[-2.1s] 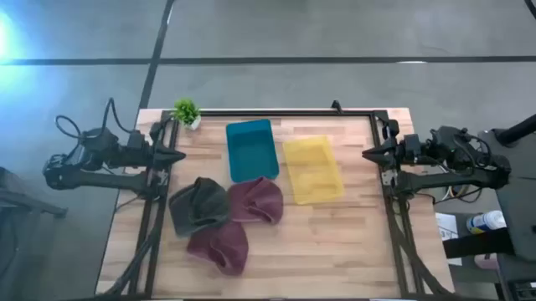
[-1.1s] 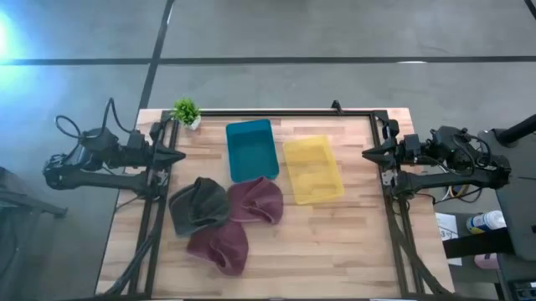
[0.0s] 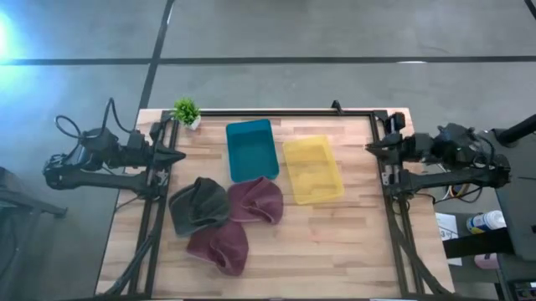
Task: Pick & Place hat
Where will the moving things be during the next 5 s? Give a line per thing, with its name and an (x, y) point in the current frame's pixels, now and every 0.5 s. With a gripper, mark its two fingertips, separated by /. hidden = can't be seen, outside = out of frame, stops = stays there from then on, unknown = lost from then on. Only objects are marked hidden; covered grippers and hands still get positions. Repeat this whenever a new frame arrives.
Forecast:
right gripper: (365, 145)/(365, 149) (336, 148)/(336, 151) (307, 151)/(307, 154) (281, 156)/(281, 159) (267, 173)/(268, 175) (253, 189)/(255, 191) (253, 189)/(255, 191) (263, 194)/(265, 196) (273, 199)/(275, 201) (268, 205)/(272, 217) (263, 203)/(268, 219)

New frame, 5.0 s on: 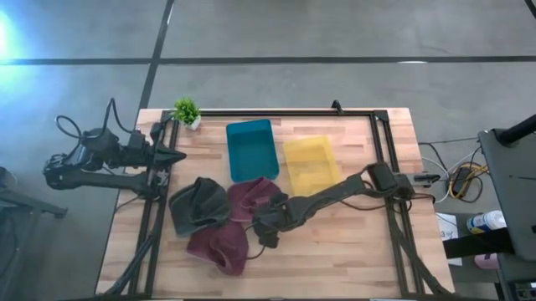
maroon cap: (255, 201) (254, 201) (252, 201) (263, 225) (293, 253) (296, 258) (292, 256) (284, 245) (282, 230) (288, 247) (288, 247)
right gripper: (263, 203)/(268, 219) (260, 207)/(263, 214) (260, 209)/(261, 212) (275, 237)/(277, 237) (293, 250)/(296, 250) (298, 255)/(301, 255) (295, 254)/(298, 254) (290, 245)/(293, 245) (293, 232)/(296, 233) (292, 241)/(297, 242) (293, 241)/(305, 246)

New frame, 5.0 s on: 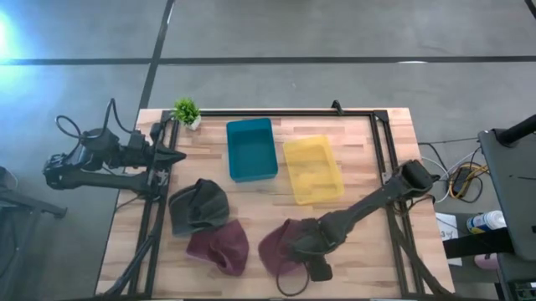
maroon cap: (288, 247) (287, 248) (286, 248) (284, 250) (284, 250) (284, 250) (284, 250) (284, 250) (284, 250) (284, 246) (282, 231)
right gripper: (293, 241)/(305, 246) (293, 242)/(304, 246) (292, 242)/(304, 246) (290, 243)/(301, 245) (296, 247)/(310, 241) (297, 248)/(310, 241) (297, 248)/(310, 241) (298, 249)/(311, 241) (298, 250)/(310, 243) (296, 246)/(305, 241) (296, 234)/(299, 233)

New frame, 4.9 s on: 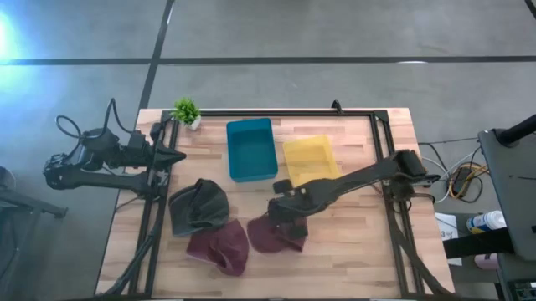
maroon cap: (279, 231) (296, 231) (300, 238) (265, 247) (244, 262) (273, 255) (276, 254) (277, 253) (282, 247) (287, 241) (293, 237)
right gripper: (293, 236)/(296, 234) (307, 227)/(309, 228) (311, 237)/(314, 236) (284, 241)/(286, 240) (261, 254)/(262, 252) (273, 254)/(274, 251) (281, 258)/(283, 252) (296, 273)/(301, 266) (296, 262)/(301, 256) (297, 251)/(300, 247) (298, 244)/(301, 241)

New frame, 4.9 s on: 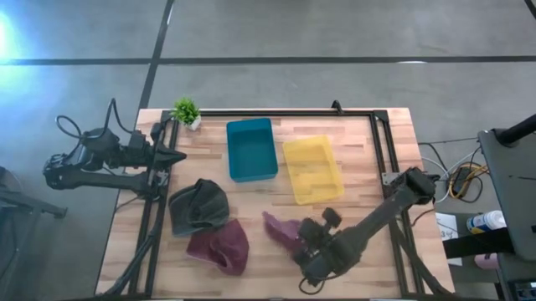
maroon cap: (291, 236) (298, 240) (304, 245) (305, 246) (305, 246) (305, 246) (305, 246) (305, 246) (301, 245) (296, 242) (289, 240)
right gripper: (297, 242)/(300, 239) (300, 251)/(304, 248) (303, 261)/(308, 257) (313, 260)/(318, 254) (325, 257)/(329, 250) (335, 252)/(338, 243) (334, 244)/(335, 235) (331, 240)/(331, 235) (324, 237)/(324, 234) (317, 229)/(317, 227) (309, 227)/(308, 225)

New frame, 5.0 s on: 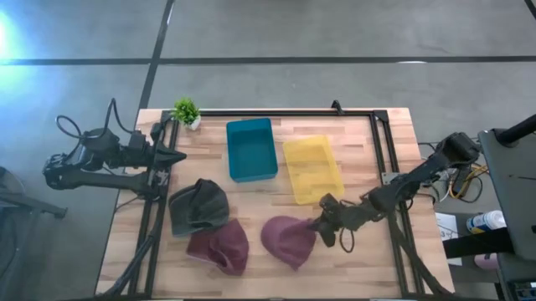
maroon cap: (289, 240) (291, 237) (282, 238) (277, 238) (277, 237) (276, 235) (275, 232) (274, 230) (271, 226) (270, 220) (287, 200)
right gripper: (309, 227)/(308, 225) (310, 225)/(309, 222) (304, 229)/(303, 224) (299, 235)/(297, 230) (293, 244)/(293, 240) (288, 254)/(289, 250) (286, 249)/(287, 246) (286, 242)/(287, 240) (285, 235)/(286, 233) (285, 224)/(285, 221) (294, 195)/(294, 193)

